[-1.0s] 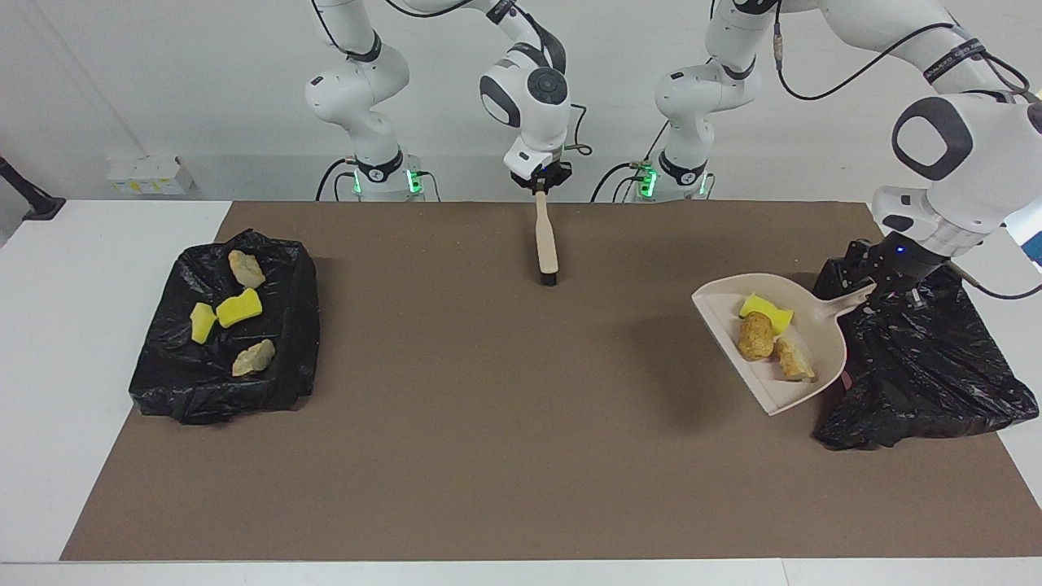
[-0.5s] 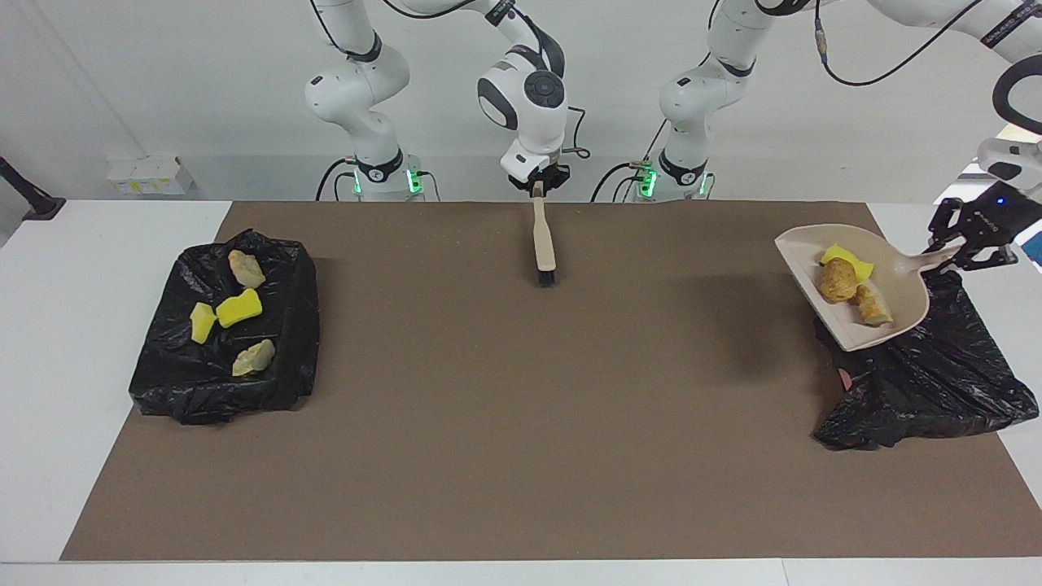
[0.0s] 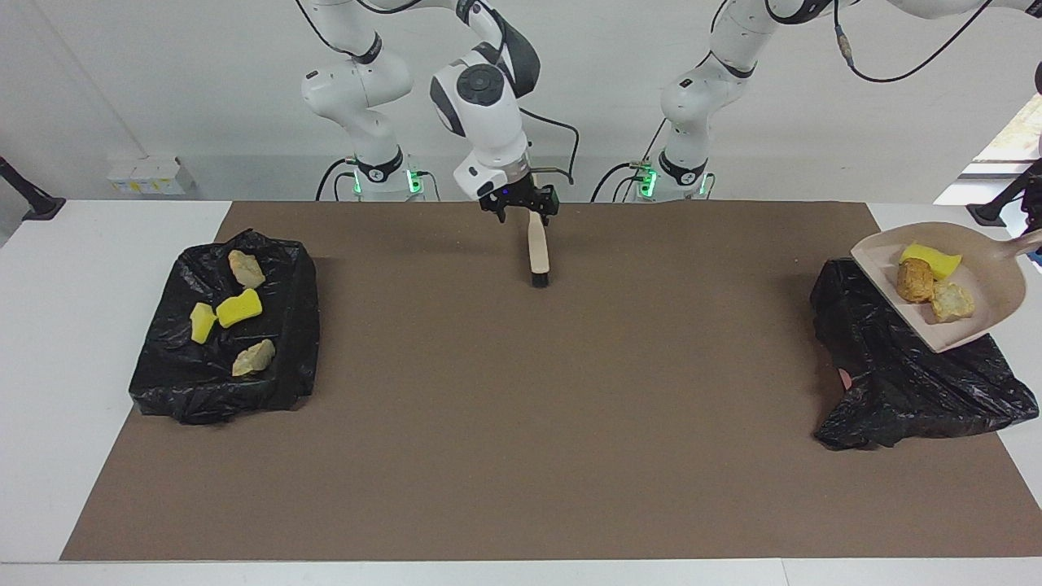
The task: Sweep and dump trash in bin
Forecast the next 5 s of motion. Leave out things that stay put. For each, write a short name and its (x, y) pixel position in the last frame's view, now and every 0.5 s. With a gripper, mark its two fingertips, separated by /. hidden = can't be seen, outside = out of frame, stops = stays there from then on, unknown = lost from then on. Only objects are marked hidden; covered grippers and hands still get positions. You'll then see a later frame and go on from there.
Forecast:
beige dustpan: (943, 283) (981, 288) (1001, 284) (979, 285) (878, 307) (807, 315) (705, 336) (657, 343) (570, 369) (544, 378) (541, 374)
yellow sponge piece: (931, 260) (954, 274) (924, 302) (931, 313) hidden (931, 313) stops
orange-brown lump: (915, 280) (918, 291) (858, 304) (858, 304) hidden hidden (858, 304) stops
pale tan lump: (952, 300) (958, 318) (909, 344) (874, 342) hidden (874, 342) stops
robot's left gripper: (1034, 234)/outside outside outside outside (946, 252)/(957, 266) (841, 264)/(853, 276) (735, 261)/(751, 269) (643, 268)/(660, 273) (561, 304)/(578, 308) (544, 307)/(588, 317) (590, 316)/(636, 321)
robot's right gripper: (502, 222)/(542, 225) (410, 250)/(456, 256) (290, 215)/(347, 224) (269, 205)/(328, 216) (253, 195)/(311, 206) (256, 181)/(315, 190) stops

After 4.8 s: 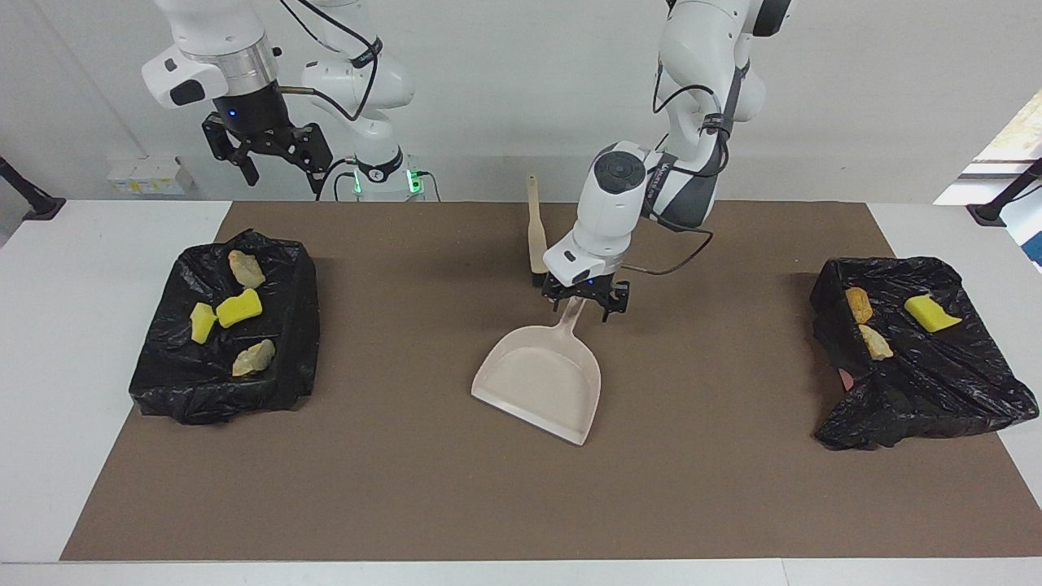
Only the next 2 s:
robot's left gripper: (558, 309)/(602, 318) (636, 330)/(685, 332) (732, 327)/(785, 328) (765, 275)/(820, 277) (767, 255)/(823, 257)

